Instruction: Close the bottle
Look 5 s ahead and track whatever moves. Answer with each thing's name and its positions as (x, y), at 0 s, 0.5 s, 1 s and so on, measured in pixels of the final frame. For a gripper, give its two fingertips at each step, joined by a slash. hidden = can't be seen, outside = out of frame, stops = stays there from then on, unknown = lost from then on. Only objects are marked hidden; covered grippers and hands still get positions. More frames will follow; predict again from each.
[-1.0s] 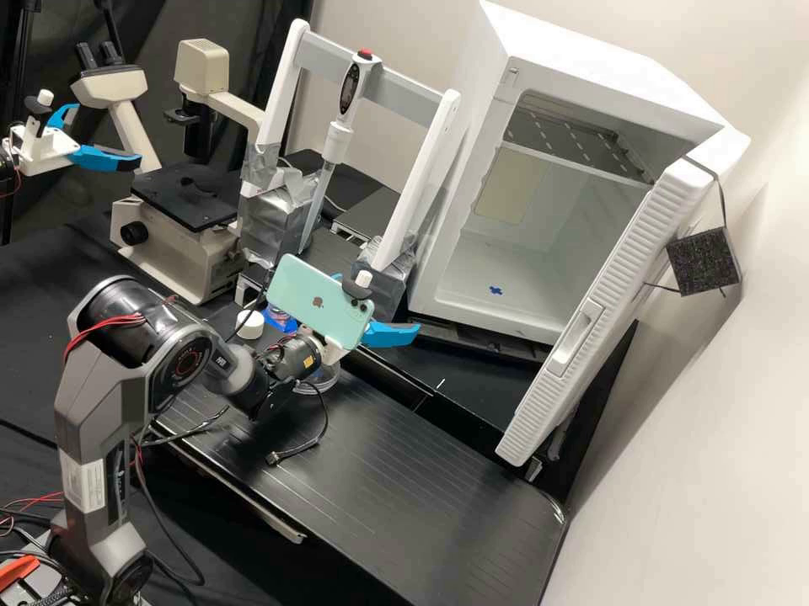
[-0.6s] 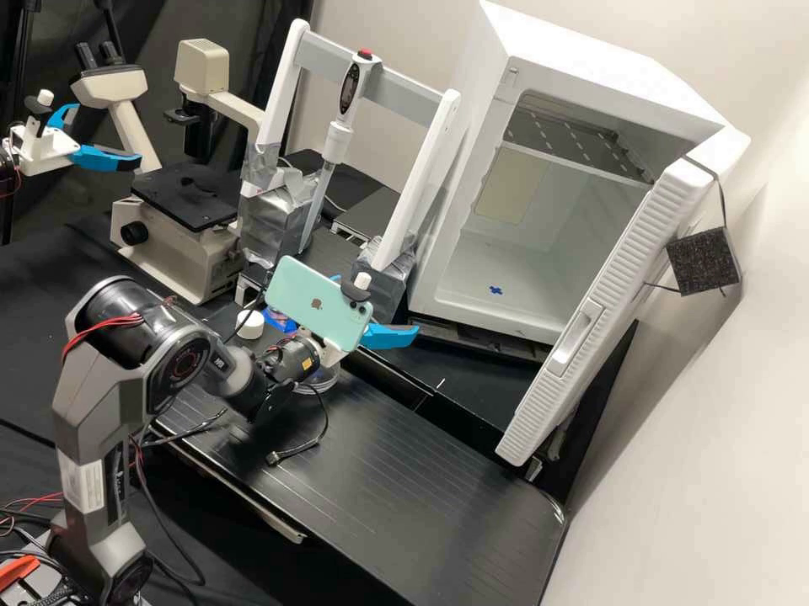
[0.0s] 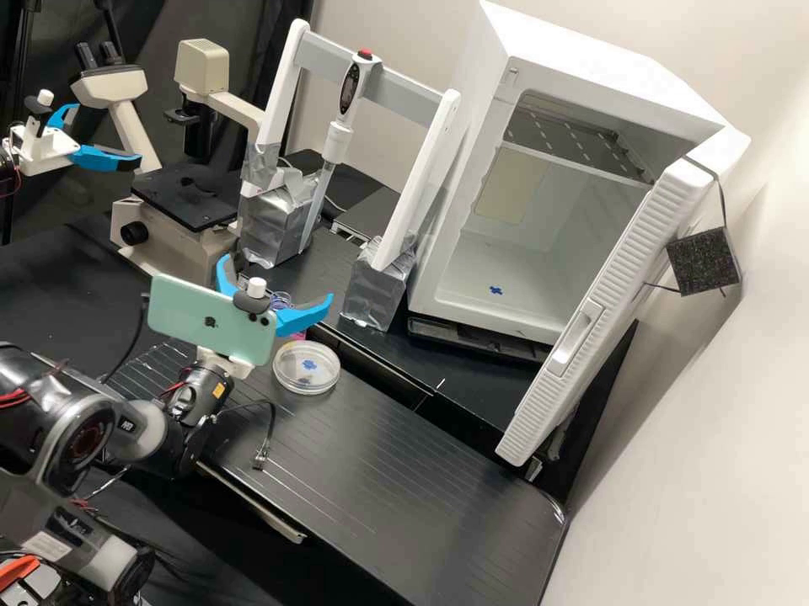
white bottle cap: (250, 324) (250, 324) (250, 324) (250, 324) (250, 324) (250, 324) (251, 324) (256, 317) (259, 285) (271, 275) (278, 285)
robot's right gripper: (332, 302)/(227, 261) (300, 320)/(195, 290) (273, 304)/(248, 297) (273, 305)/(249, 297) (275, 307)/(250, 299) (268, 311)/(243, 304) (274, 314)/(250, 306) (278, 314)/(254, 305) (280, 269)/(254, 261) (291, 263)/(267, 255) (299, 278)/(276, 270)

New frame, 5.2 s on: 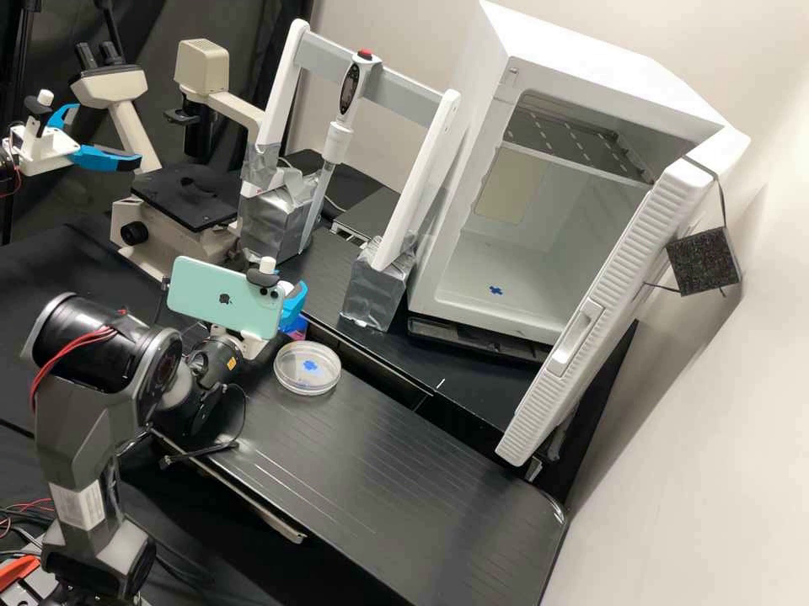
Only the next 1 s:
robot's right gripper: (302, 284)/(279, 275) (309, 290)/(271, 276) (331, 313)/(236, 278)

